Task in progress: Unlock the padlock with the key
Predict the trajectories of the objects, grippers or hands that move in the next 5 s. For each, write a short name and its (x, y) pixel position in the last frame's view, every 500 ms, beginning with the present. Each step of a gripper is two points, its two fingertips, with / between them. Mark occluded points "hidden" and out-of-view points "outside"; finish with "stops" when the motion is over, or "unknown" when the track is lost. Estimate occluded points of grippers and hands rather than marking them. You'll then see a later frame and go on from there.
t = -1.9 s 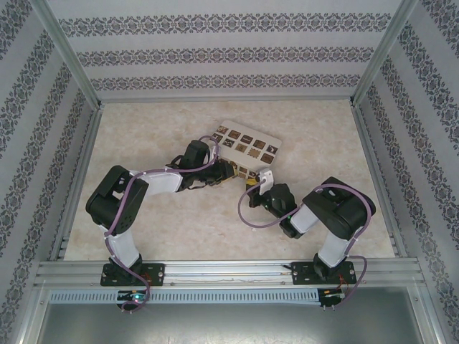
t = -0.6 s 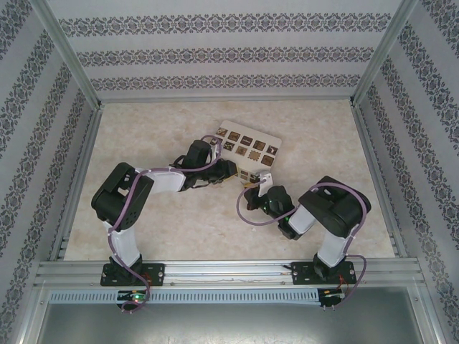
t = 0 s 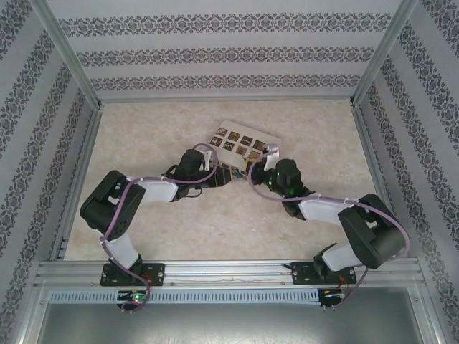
robot's left gripper: (221, 177)/(231, 176) (221, 178)/(232, 177) (224, 173)/(234, 173) (227, 173)/(235, 173) (229, 172)/(236, 172) (232, 173)/(239, 173) (234, 172)/(240, 172) stops
robot's right gripper: (247, 162)/(247, 161) (249, 157)/(250, 157) (248, 160)/(248, 160) (248, 160)/(248, 160) (248, 160)/(248, 160) (248, 160)/(248, 160) (248, 160)/(248, 160) (248, 159)/(248, 159) (248, 160)/(248, 160) (254, 162)/(254, 162) (260, 172)/(260, 172)

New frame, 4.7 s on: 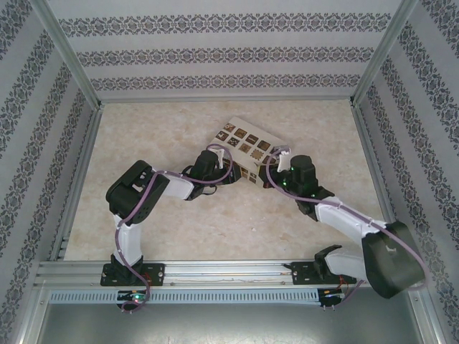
robot's right gripper: (259, 167)/(259, 167) (259, 178)/(259, 178) (254, 187)/(254, 187) (250, 192)/(250, 192) (249, 191)/(250, 191) (248, 189)/(248, 189) (250, 187)/(250, 187) (253, 180)/(253, 179) (251, 180)/(251, 180) (251, 178)/(251, 178) (251, 176)/(251, 175)

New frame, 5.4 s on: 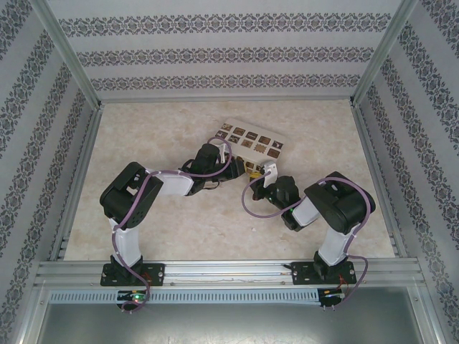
beige box with picture squares: (248, 149) (248, 149) (248, 149) (248, 148) (247, 148) (244, 146) (241, 144) stops
robot's right gripper: (250, 175)/(251, 175) (251, 175)/(251, 175) (250, 175)/(251, 174) (249, 173)/(249, 172) (248, 172)/(249, 172) (247, 169)/(247, 169) (244, 168)/(244, 168) (244, 169)/(244, 169) (243, 169)/(243, 168) stops

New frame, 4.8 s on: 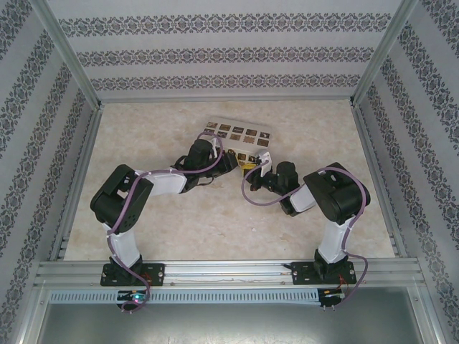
robot's left gripper: (235, 164)/(238, 162) (235, 165)/(239, 164) (235, 167)/(239, 165) (234, 176)/(238, 174) (233, 179)/(240, 176) (217, 171)/(225, 168) (211, 169)/(217, 166) (215, 171)/(221, 167) (221, 173)/(225, 167) (228, 173)/(231, 167) (231, 172)/(234, 167)
robot's right gripper: (241, 167)/(242, 167) (239, 168)/(240, 168) (239, 169)/(239, 169) (238, 179)/(238, 179) (239, 180)/(239, 180) (238, 181)/(238, 181) (236, 180)/(236, 180) stops

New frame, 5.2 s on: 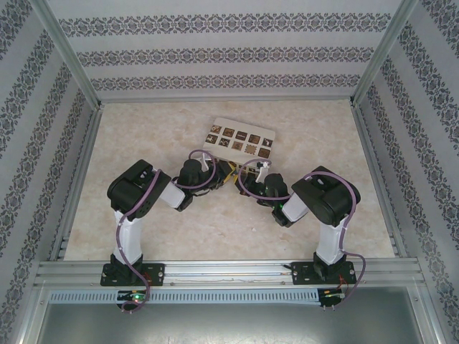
robot's right gripper: (235, 177)/(235, 177) (236, 175)/(239, 176) (248, 176)/(254, 176) (246, 181)/(265, 164) (248, 190)/(262, 167) (242, 193)/(249, 174) (237, 189)/(241, 176) (234, 187)/(238, 178) (232, 183)/(235, 176) (233, 180)/(235, 175) (234, 176)/(234, 175)

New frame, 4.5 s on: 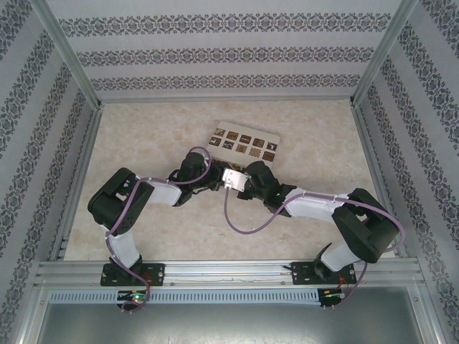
small blue padlock: hidden hidden hidden hidden (240, 172) (247, 176) (249, 179) (246, 181) (243, 181) stops
small silver key: hidden hidden hidden hidden hidden hidden (251, 186) (248, 187) (242, 188) (237, 189) (237, 189)
robot's left gripper: (233, 172)/(234, 170) (232, 171)/(233, 169) (232, 169)/(233, 167) (232, 171)/(233, 169) (233, 173)/(237, 167) (221, 157)/(229, 154) (191, 137)/(207, 138) (176, 139)/(196, 141) (171, 139)/(195, 140) (167, 137)/(190, 134) (187, 146)/(202, 141)
robot's right gripper: (233, 180)/(235, 175) (234, 176)/(234, 175) (234, 174)/(234, 174) (235, 175)/(235, 175) (243, 177)/(244, 177) (253, 181)/(254, 181) (255, 185)/(255, 185) (249, 187)/(249, 187) (250, 182)/(253, 189) (262, 171)/(274, 185) (259, 173)/(271, 185)

